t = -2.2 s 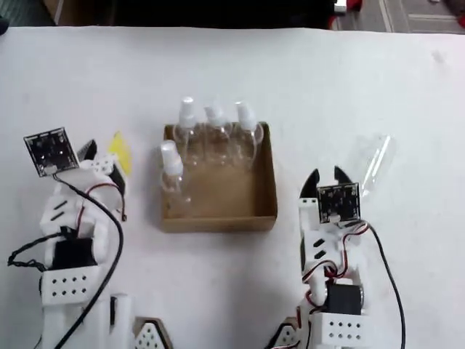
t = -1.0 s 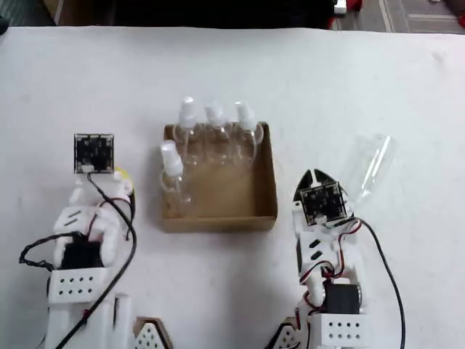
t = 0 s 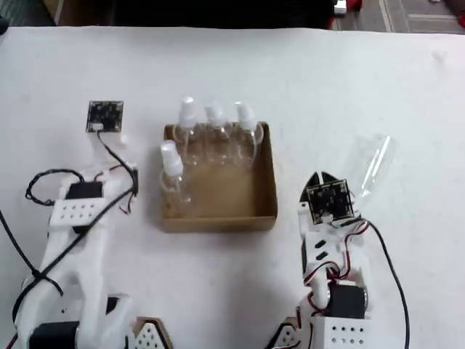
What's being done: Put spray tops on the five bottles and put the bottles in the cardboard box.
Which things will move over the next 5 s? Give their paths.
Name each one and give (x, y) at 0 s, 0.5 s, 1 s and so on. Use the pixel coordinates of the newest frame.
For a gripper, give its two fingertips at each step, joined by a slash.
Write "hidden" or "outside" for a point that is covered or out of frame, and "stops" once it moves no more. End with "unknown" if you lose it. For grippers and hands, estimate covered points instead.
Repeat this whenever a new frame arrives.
clear plastic bottle: (369, 167) (369, 167) (369, 167) hidden hidden (370, 168) (371, 169) (372, 171) (376, 169) stops
left gripper: (111, 169)/(117, 169) (111, 169)/(117, 168) (119, 166)/(126, 166) (122, 164)/(129, 163) stops
right gripper: (316, 172)/(323, 172) (317, 170)/(323, 169) (322, 172)/(328, 171) (344, 162)/(350, 160) (376, 148)/(384, 143) (396, 147)/(404, 140) (395, 160)/(404, 152) (394, 173)/(403, 164) (395, 149)/(406, 138) (349, 144)/(366, 129) (348, 149)/(367, 134)

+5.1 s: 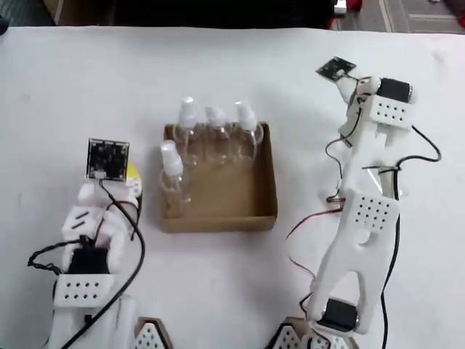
right gripper: (348, 150)/(367, 135) (356, 153)/(376, 138) (356, 153)/(376, 138) (352, 159)/(369, 145) (353, 155)/(368, 145) (355, 153)/(367, 144) (366, 139)/(379, 129) (394, 103)/(408, 93) (417, 53)/(434, 46) (388, 66)/(411, 59) (374, 96)/(403, 89)

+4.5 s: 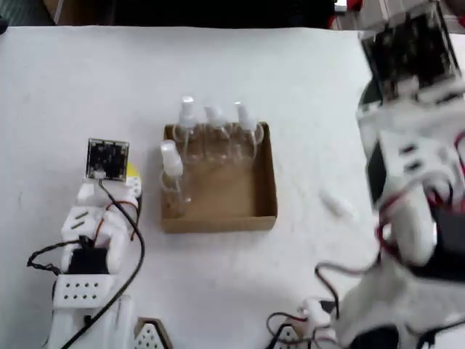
clear plastic bottle: hidden hidden (340, 147) (273, 145) (249, 159) (251, 171) (245, 176) (240, 183) (240, 183) (236, 186) (233, 187)
right gripper: (385, 68)/(408, 61) (373, 97)/(402, 90) (345, 107)/(373, 101) (278, 106)/(301, 98) (246, 141)/(263, 129) (237, 152)/(254, 142) (230, 154)/(246, 146) (222, 161)/(237, 153) (222, 162)/(237, 153) (218, 165)/(232, 155) (216, 166)/(230, 155)

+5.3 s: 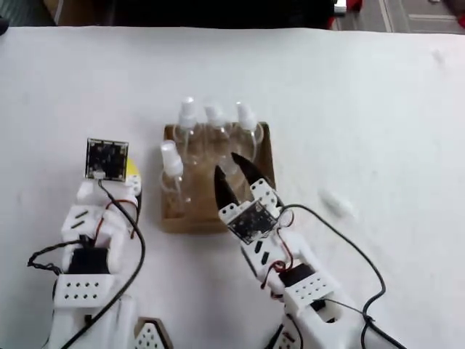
left gripper: (117, 159)/(124, 158) (117, 159)/(124, 158) (115, 159)/(122, 158) (113, 159)/(120, 158) (107, 159)/(114, 158) (96, 156)/(103, 155) (91, 154)/(98, 153) (94, 154)/(101, 152) stops
right gripper: (217, 165)/(232, 152) (217, 165)/(232, 152) (258, 151)/(286, 143) (298, 137)/(340, 135) (318, 130)/(346, 129) (322, 128)/(335, 127) (322, 129)/(331, 127) (349, 127)/(357, 126) (352, 171)/(361, 165) (340, 194)/(352, 185) (330, 199)/(345, 187)

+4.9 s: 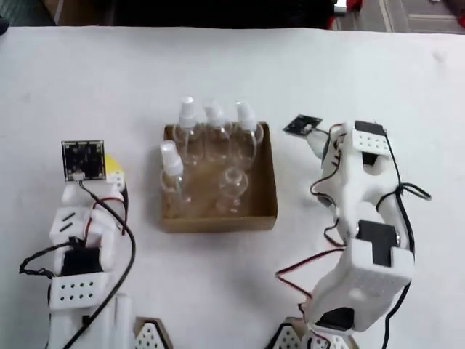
white spray top: (336, 204) hidden hidden hidden hidden (278, 121) (270, 129) (261, 138) (255, 143) (253, 141) (247, 147)
right gripper: (328, 207)/(344, 194) (335, 170)/(349, 159) (341, 133)/(355, 124) (347, 96)/(361, 89) (314, 102)/(332, 95) (281, 109)/(303, 101) (266, 119)/(287, 110) (255, 129)/(275, 120) (248, 135)/(267, 125) (245, 133)/(264, 123) (238, 138)/(257, 129)

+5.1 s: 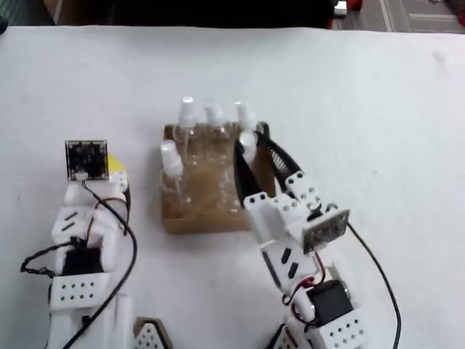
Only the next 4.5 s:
white spray top: (246, 149) (242, 165) (244, 170) (245, 174) stops
left gripper: (98, 153)/(105, 152) (98, 153)/(105, 152) (98, 153)/(105, 152) (98, 153)/(105, 152) (91, 154)/(98, 153) (64, 156)/(71, 156) (12, 182)/(19, 183) (10, 255)/(19, 256) (29, 204)/(37, 205) (85, 176)/(90, 176)
right gripper: (237, 139)/(256, 131) (233, 156)/(250, 149) (229, 158)/(260, 145) (234, 155)/(278, 138) (287, 133)/(320, 123) (346, 137)/(354, 136) (368, 195)/(377, 193) outside (364, 255)/(374, 253) (325, 175)/(331, 175)

